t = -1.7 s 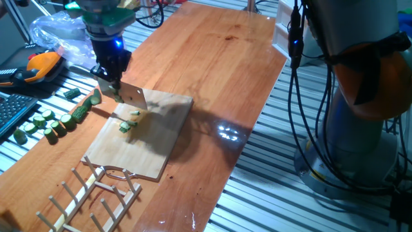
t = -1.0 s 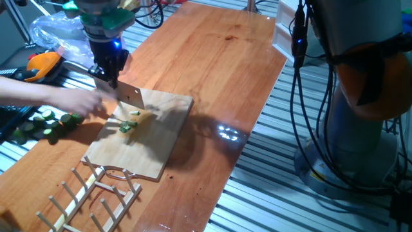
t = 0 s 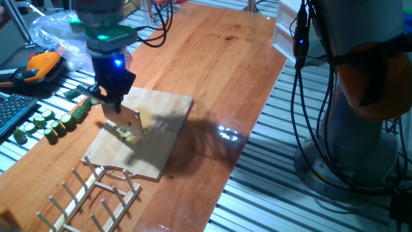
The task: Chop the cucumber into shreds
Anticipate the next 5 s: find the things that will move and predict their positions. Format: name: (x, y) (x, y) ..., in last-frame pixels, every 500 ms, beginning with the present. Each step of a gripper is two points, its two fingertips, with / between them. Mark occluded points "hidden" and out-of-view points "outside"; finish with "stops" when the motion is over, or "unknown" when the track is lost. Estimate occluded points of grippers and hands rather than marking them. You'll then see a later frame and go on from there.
steel cleaver: (117, 114) (121, 114) (123, 113) (119, 112) (109, 113) (95, 123) (90, 145) (75, 162) (78, 159) (85, 161) (91, 166)
gripper: (116, 108)/(117, 108) (122, 109)/(123, 109) (123, 108)/(123, 108) (122, 109)/(123, 108) (110, 109)/(110, 109) (96, 118)/(96, 118) (85, 139)/(86, 138) (73, 158)/(74, 157) (75, 151)/(76, 150) (84, 154)/(84, 153) (92, 162)/(93, 161)

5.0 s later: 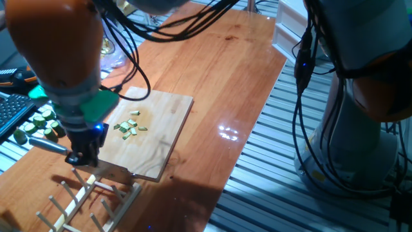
steel cleaver: (91, 166) (94, 168) (97, 169) (97, 165) (97, 160) (100, 151) (104, 143) (106, 138) (107, 137) (109, 138) (111, 141)
wooden cutting board: (140, 132) (140, 132) (140, 132) (141, 132) (142, 130) (145, 123) (148, 117) (150, 113) stops
wooden peg rack: (91, 206) (91, 206) (91, 206) (93, 201) (94, 195) (99, 188) (104, 181) (108, 176) (110, 173) stops
chopped cucumber pieces: (129, 126) (129, 126) (129, 126) (130, 126) (132, 122) (135, 117) (138, 111) (140, 107) stops
gripper: (91, 161)/(92, 160) (94, 164)/(94, 163) (95, 166)/(96, 165) (97, 164)/(97, 163) (96, 157)/(97, 156) (100, 149)/(101, 149) (103, 143)/(104, 142) (108, 134)/(109, 133) (109, 133)/(110, 132) (110, 136)/(110, 136) (112, 138)/(113, 137)

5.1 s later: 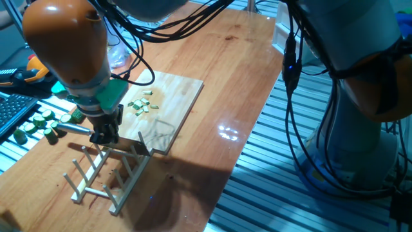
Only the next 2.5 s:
gripper: (112, 139)/(114, 137) (110, 142)/(115, 134) (111, 145)/(116, 137) (109, 145)/(115, 137) (103, 139)/(110, 131) (101, 124)/(105, 118)

